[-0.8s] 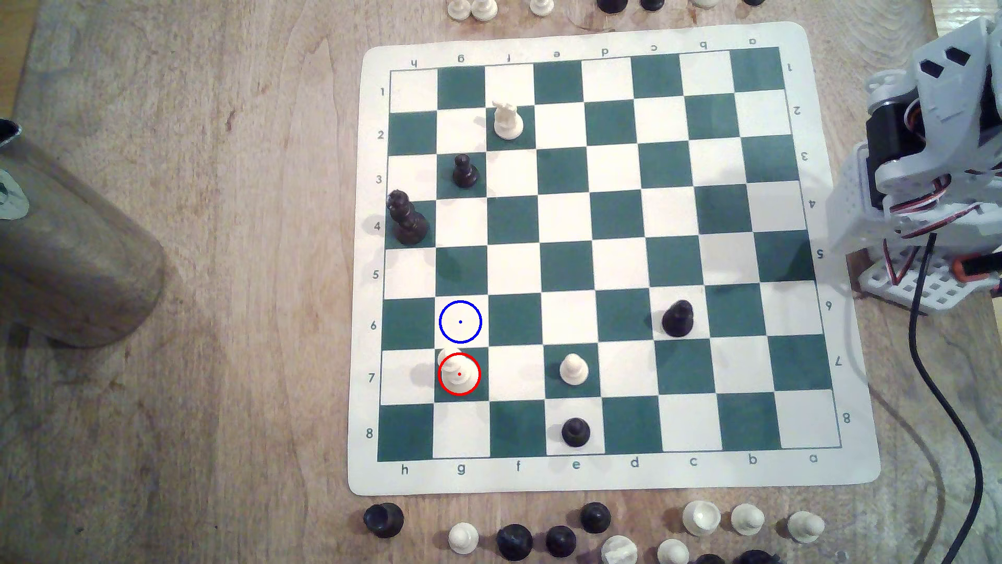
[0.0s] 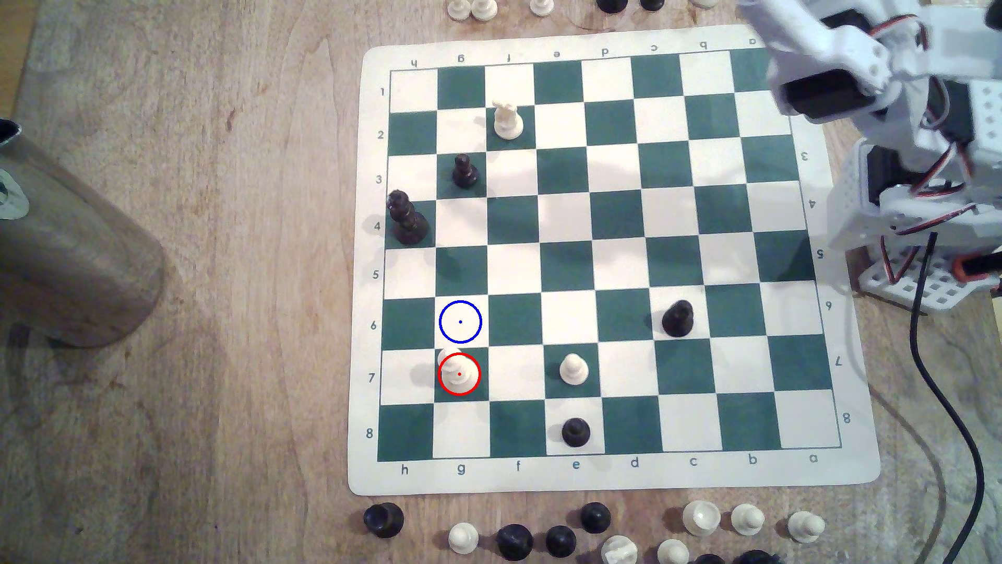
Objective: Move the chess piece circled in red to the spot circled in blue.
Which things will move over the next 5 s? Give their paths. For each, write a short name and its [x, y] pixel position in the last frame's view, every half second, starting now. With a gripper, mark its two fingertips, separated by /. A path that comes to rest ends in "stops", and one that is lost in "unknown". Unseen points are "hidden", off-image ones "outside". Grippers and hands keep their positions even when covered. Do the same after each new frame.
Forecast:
white chess piece: [457, 373] [457, 373] [457, 373] [457, 373] [457, 373] [457, 373] [457, 373] [457, 373] [457, 373] [452, 348] [446, 318]
gripper: outside [622, 137]/[622, 137] [570, 257]/[574, 266] [494, 314]/[502, 336] [481, 313]/[489, 341] [459, 332]/[467, 360] [440, 352]/[448, 380] [437, 356]/[445, 384] [439, 358]/[444, 373] [441, 372]/[446, 386] [428, 326]/[431, 341]

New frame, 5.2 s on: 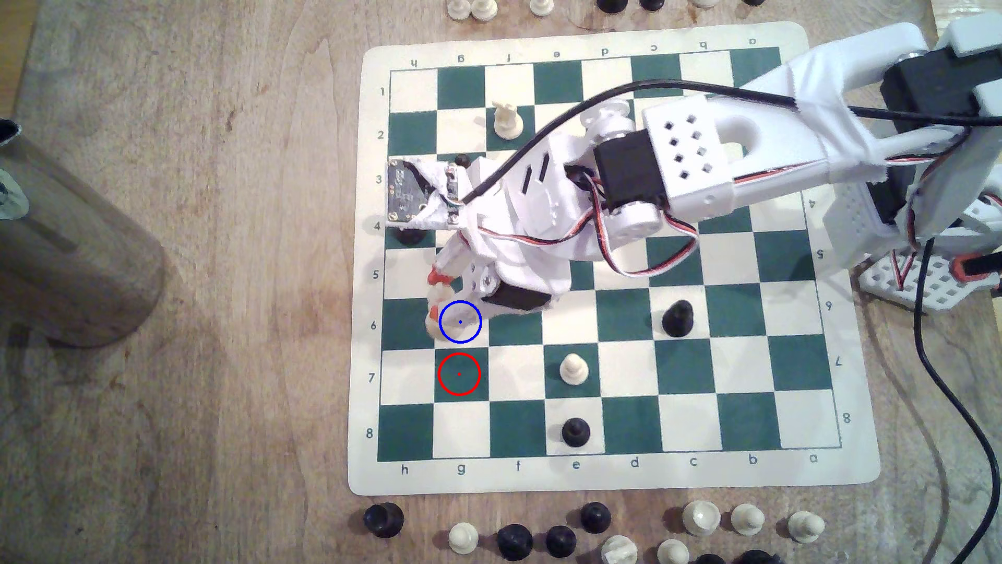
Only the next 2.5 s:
gripper: [429, 296]/[432, 311] [424, 285]/[426, 300] [436, 299]/[438, 313] [437, 300]/[440, 314] [442, 294]/[444, 308] [463, 297]/[470, 333]

